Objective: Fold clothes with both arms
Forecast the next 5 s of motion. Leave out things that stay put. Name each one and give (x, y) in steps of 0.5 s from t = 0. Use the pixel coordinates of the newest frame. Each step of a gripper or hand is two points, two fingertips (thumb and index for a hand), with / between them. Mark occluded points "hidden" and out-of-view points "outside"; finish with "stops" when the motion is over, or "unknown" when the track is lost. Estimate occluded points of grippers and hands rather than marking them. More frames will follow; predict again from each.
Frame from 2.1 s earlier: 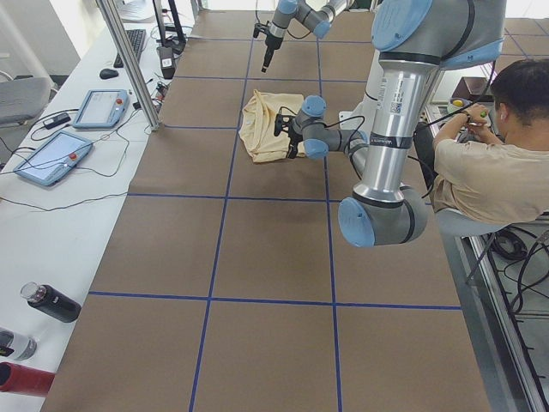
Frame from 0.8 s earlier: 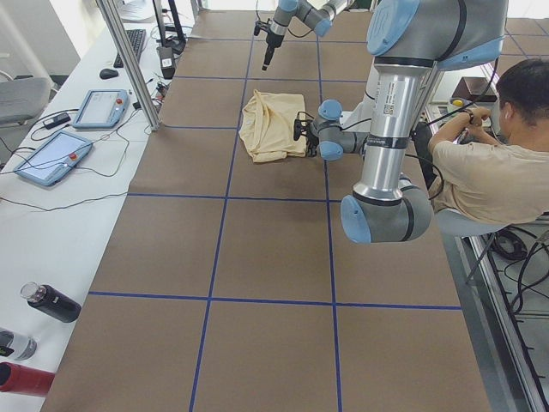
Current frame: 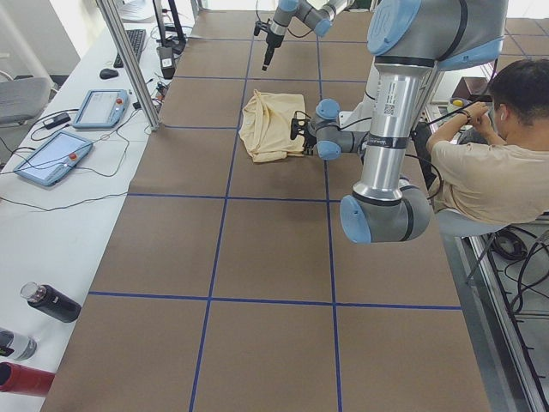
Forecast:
pale yellow shirt: (271, 126) (267, 130) (263, 134) (257, 138) (250, 141) (243, 144) (243, 145) (243, 145) (247, 143) (252, 139) (256, 137)
robot's left gripper: (304, 154)/(304, 146) (301, 148)/(301, 148) (270, 159)/(270, 159) (222, 165)/(222, 165) (196, 152)/(196, 152) (193, 161)/(198, 153) (195, 169)/(204, 154) stops
robot's right gripper: (264, 70)/(266, 61) (264, 71)/(266, 62) (264, 71)/(266, 62) (264, 72)/(266, 62) (263, 75)/(265, 66) (258, 88)/(262, 80) (250, 110)/(256, 101) (258, 120)/(261, 114) (261, 121)/(263, 117) (264, 116)/(264, 116) (277, 106)/(277, 106)

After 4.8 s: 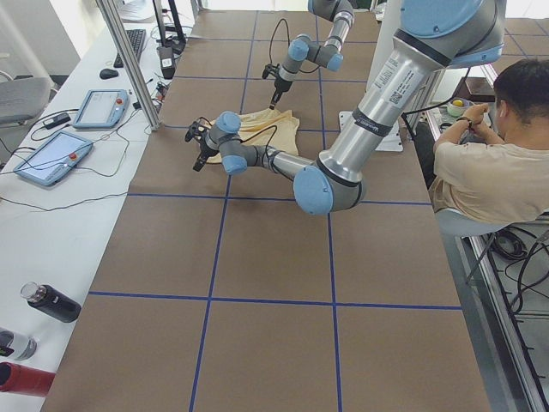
human hand on the left: (484, 112)/(488, 106) (475, 109)/(475, 103) (466, 107)/(462, 101) (462, 106)/(457, 100) (460, 106)/(455, 99) (458, 106)/(452, 99) (456, 105)/(450, 99) stops
human hand on the right: (474, 123)/(471, 118) (471, 130)/(466, 129) (467, 138)/(462, 139) (465, 140)/(460, 143) stops
robot's right gripper: (271, 109)/(271, 109) (281, 106)/(282, 105) (276, 110)/(278, 102) (270, 118)/(272, 110) (263, 123)/(263, 118) (260, 125)/(261, 121) (261, 124)/(261, 123) (263, 122)/(263, 122) (264, 112)/(264, 112) (265, 108)/(265, 108) (261, 104)/(262, 100)

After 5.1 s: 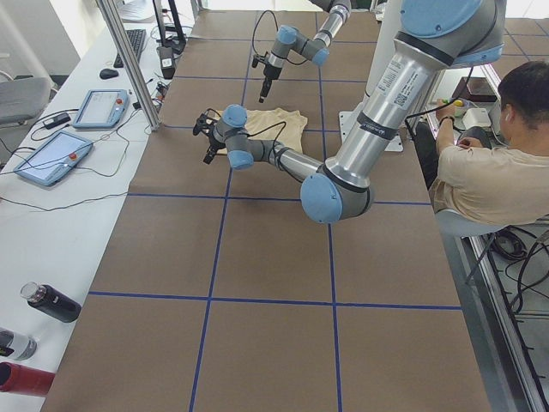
human hand on the left: (454, 106)/(446, 100) (455, 106)/(445, 100) (456, 107)/(443, 101) (454, 107)/(442, 101) (453, 108)/(441, 102) (452, 108)/(441, 103) (453, 110)/(446, 105) (461, 111)/(456, 105) (462, 111)/(458, 105) stops
robot's left gripper: (205, 161)/(214, 144) (248, 153)/(253, 134) (289, 156)/(290, 138) (302, 156)/(301, 140) (303, 154)/(302, 143) (302, 154)/(301, 143) (299, 153)/(298, 142) (298, 154)/(298, 143) (297, 150)/(297, 146) (296, 146)/(295, 145) (296, 145)/(295, 145)
robot's right gripper: (261, 103)/(261, 97) (270, 86)/(272, 79) (274, 84)/(276, 77) (274, 84)/(277, 77) (274, 85)/(277, 77) (274, 85)/(277, 77) (274, 85)/(277, 77) (274, 85)/(277, 78) (274, 85)/(277, 78) (280, 92)/(283, 85) (284, 107)/(288, 100)

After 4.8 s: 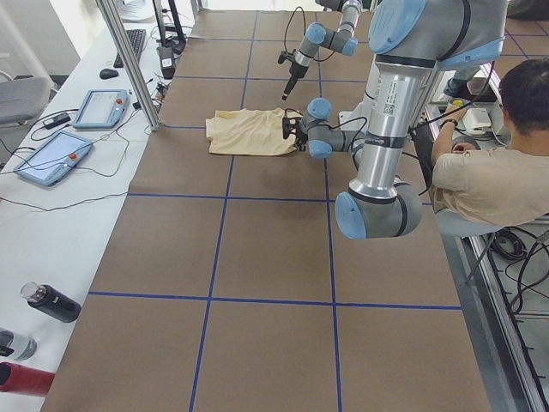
pale yellow shirt: (254, 132) (254, 132) (254, 132) (254, 132) (254, 132) (254, 132) (255, 132) (265, 130) (275, 128) (277, 128) (273, 129)
robot's left gripper: (295, 145)/(295, 145) (296, 145)/(296, 145) (295, 145)/(295, 145) (295, 145)/(295, 145) (295, 145)/(295, 144) (295, 145)/(295, 144) (296, 142)/(296, 142) (303, 127)/(303, 127) (316, 113)/(316, 113) (303, 122)/(303, 122) (279, 124)/(279, 124)
robot's right gripper: (284, 102)/(288, 95) (283, 110)/(287, 104) (282, 115)/(285, 109) (282, 115)/(285, 111) (283, 115)/(284, 111) (283, 114)/(284, 112) (283, 111)/(283, 111) (297, 101)/(297, 101) (312, 91)/(312, 91) (297, 91)/(297, 91) (280, 92)/(280, 92)

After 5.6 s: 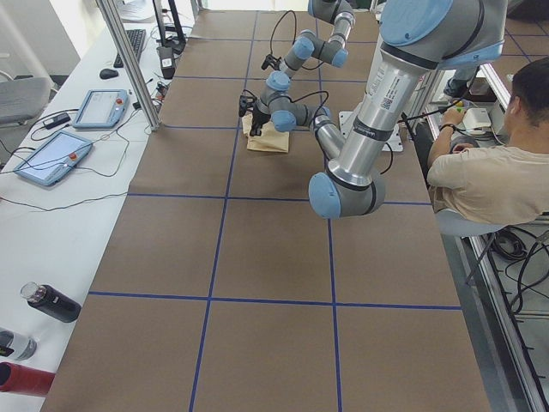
pale yellow shirt: (267, 130) (266, 131) (265, 132) (265, 132) (264, 132) (263, 131) (261, 131) (261, 130) (261, 130) (259, 128) (252, 124)
human hand on the left: (463, 112)/(459, 106) (463, 112)/(459, 106) (463, 112)/(459, 106) (462, 113)/(458, 107) (461, 113)/(456, 107) (459, 113)/(455, 107) (455, 111)/(448, 105) (461, 111)/(455, 106) (470, 113)/(465, 106) (473, 114)/(469, 107) (477, 115)/(473, 108)
human hand on the right: (459, 147)/(453, 149) (459, 147)/(453, 150) (458, 147)/(452, 150) (458, 148)/(452, 150) (458, 148)/(453, 150) (458, 148)/(453, 150) (466, 136)/(461, 135) (464, 137)/(458, 137) (460, 141)/(454, 142) outside outside
robot's left gripper: (251, 135)/(251, 135) (241, 141)/(243, 133) (234, 147)/(240, 131) stops
robot's right gripper: (263, 100)/(263, 100) (254, 103)/(258, 96) (265, 113)/(268, 103) (268, 121)/(268, 111) (259, 114)/(259, 111) (241, 107)/(241, 107) (232, 113)/(232, 105) (243, 118)/(244, 106) (256, 125)/(257, 115) (256, 122)/(256, 121) (243, 114)/(243, 113)

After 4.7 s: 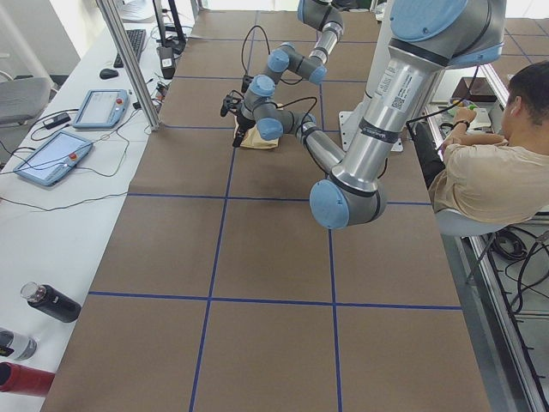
robot's left gripper: (235, 146)/(241, 130) (235, 146)/(241, 129) (235, 144)/(242, 128) (233, 151)/(243, 136) (212, 179)/(228, 165) (208, 225)/(225, 205) (221, 262)/(234, 237) (246, 287)/(258, 259) (263, 292)/(272, 262) (263, 298)/(272, 267) (262, 299)/(272, 268)
robot's right gripper: (253, 119)/(253, 119) (239, 115)/(239, 113) (231, 112)/(231, 103) (232, 84)/(233, 74) (240, 49)/(239, 41) (264, 18)/(262, 10) (280, 7)/outside (280, 4)/outside (284, 5)/outside stops

